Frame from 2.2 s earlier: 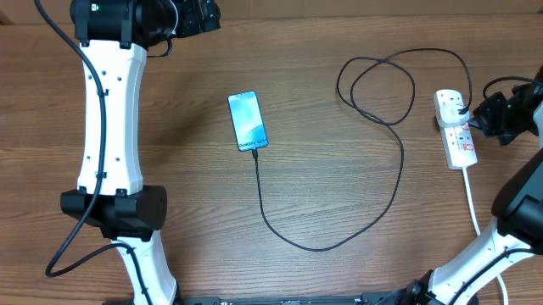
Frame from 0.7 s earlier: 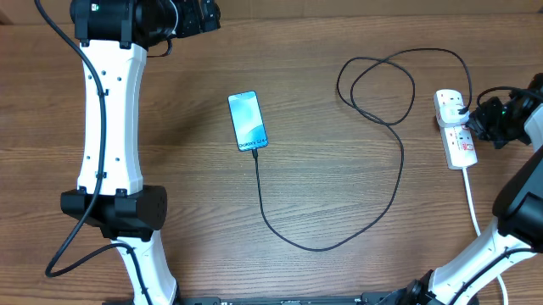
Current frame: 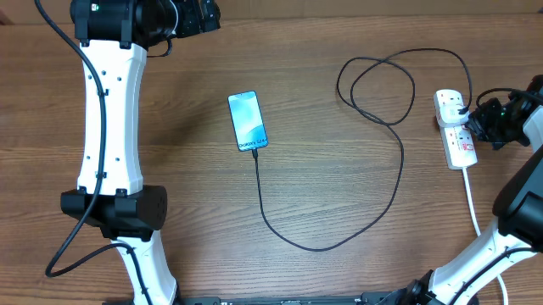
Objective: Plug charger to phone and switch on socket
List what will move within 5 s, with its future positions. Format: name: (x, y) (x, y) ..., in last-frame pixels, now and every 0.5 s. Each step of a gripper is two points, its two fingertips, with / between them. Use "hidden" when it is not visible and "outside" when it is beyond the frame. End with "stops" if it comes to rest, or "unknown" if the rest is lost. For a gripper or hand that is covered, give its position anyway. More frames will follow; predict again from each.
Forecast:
robot's right gripper: (467, 124)/(467, 124) (466, 124)/(466, 124) (465, 126)/(465, 126) (462, 128)/(462, 128) (464, 127)/(464, 127) (492, 110)/(492, 110) (489, 85)/(489, 85) (415, 94)/(455, 108) (415, 110)/(456, 128) (422, 74)/(469, 85) (419, 128)/(468, 132)

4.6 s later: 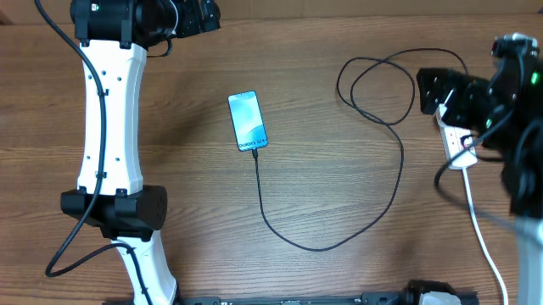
robot's left gripper: (173, 29)/(217, 15) (173, 29)/(217, 15) (173, 29)/(217, 15) (173, 29)/(217, 15) (173, 29)/(217, 15) (173, 29)/(217, 15) (173, 30)/(217, 16) (146, 82)/(194, 71) (142, 109)/(191, 109) (142, 162)/(189, 162) (142, 180)/(189, 180)
robot's right gripper: (421, 78)/(469, 86) (417, 139)/(466, 141) (400, 162)/(445, 163) (394, 170)/(437, 172) stops

